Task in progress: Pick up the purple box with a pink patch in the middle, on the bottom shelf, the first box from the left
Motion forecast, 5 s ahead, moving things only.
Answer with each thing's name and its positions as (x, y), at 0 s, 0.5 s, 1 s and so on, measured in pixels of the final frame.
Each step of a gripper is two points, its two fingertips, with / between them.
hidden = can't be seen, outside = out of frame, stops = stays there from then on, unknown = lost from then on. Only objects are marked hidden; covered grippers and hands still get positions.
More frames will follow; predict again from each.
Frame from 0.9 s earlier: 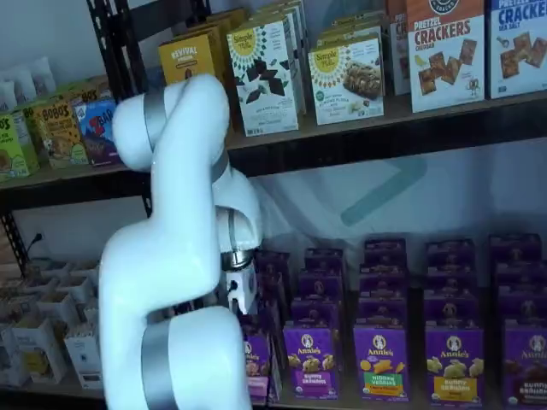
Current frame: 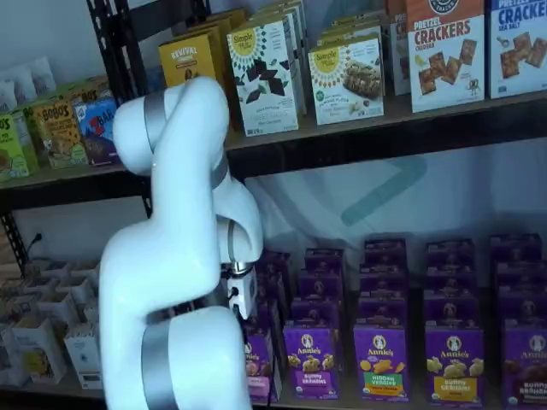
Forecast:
gripper: (243, 340)/(253, 314) (245, 341)/(254, 314) (249, 344)/(258, 316) (252, 346)/(261, 319) (253, 350)/(262, 323) (255, 353)/(263, 327) (257, 354)/(265, 328) (257, 354)/(264, 333) (257, 354)/(263, 334) (258, 352)/(262, 337) (259, 352)/(263, 339)

